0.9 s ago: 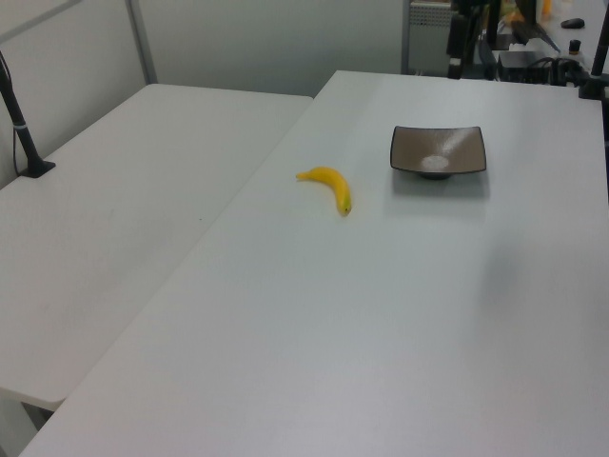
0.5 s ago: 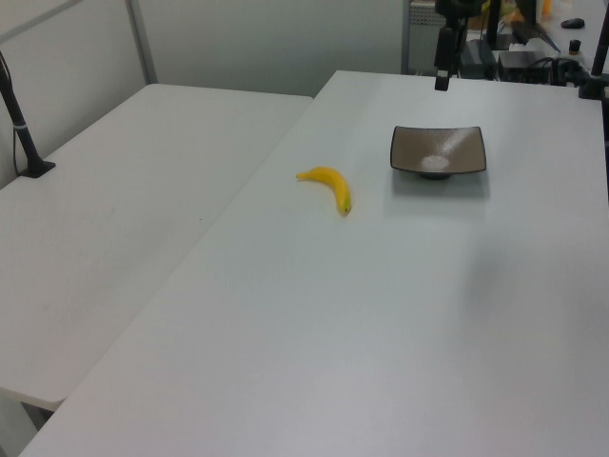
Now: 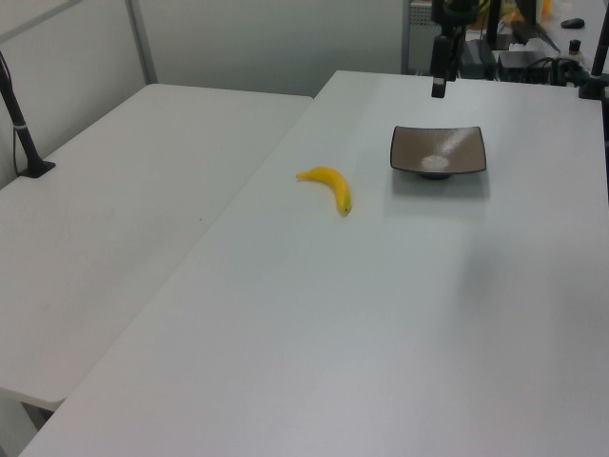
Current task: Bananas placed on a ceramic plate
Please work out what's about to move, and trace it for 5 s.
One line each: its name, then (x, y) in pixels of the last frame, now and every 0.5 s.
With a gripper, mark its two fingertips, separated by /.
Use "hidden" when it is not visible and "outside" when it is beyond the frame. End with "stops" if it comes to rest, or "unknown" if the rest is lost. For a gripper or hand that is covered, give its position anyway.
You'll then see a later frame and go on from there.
yellow banana: (332, 185) (332, 185) (332, 185) (332, 185) (332, 185) (332, 185) (332, 185) (331, 186) (331, 181) (334, 131) (373, 96)
gripper: (449, 83)/(438, 98) (416, 81)/(388, 93) (376, 99)/(343, 105) (360, 137)/(328, 143) (344, 154)/(313, 163) (342, 166)/(313, 178) (343, 171)/(316, 184) (337, 179)/(323, 186) (336, 175)/(325, 181) (339, 126)/(328, 131) (378, 94)/(368, 99)

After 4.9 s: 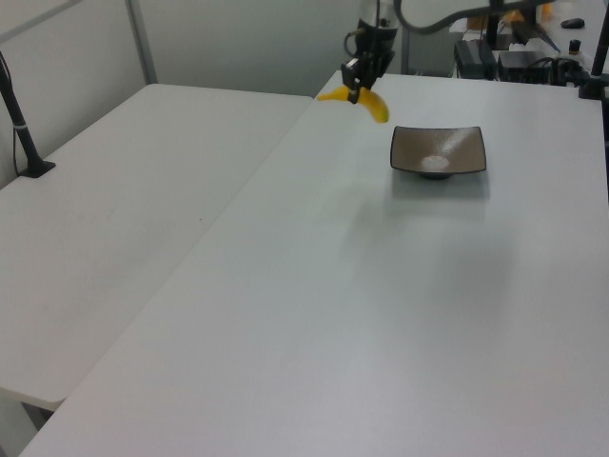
yellow banana: (362, 100) (410, 83) (447, 89) (445, 108) (440, 127) (443, 137) (443, 145) (442, 151) stops
gripper: (365, 98)/(355, 103) (413, 80)/(405, 85) (450, 91)/(442, 95) (448, 109)/(439, 111) (441, 132)/(432, 132) (445, 141)/(437, 140) (447, 147)/(437, 147) (446, 127)/(427, 124) (476, 74)/(465, 75) (481, 59)/(469, 66) (471, 69)/(464, 83)

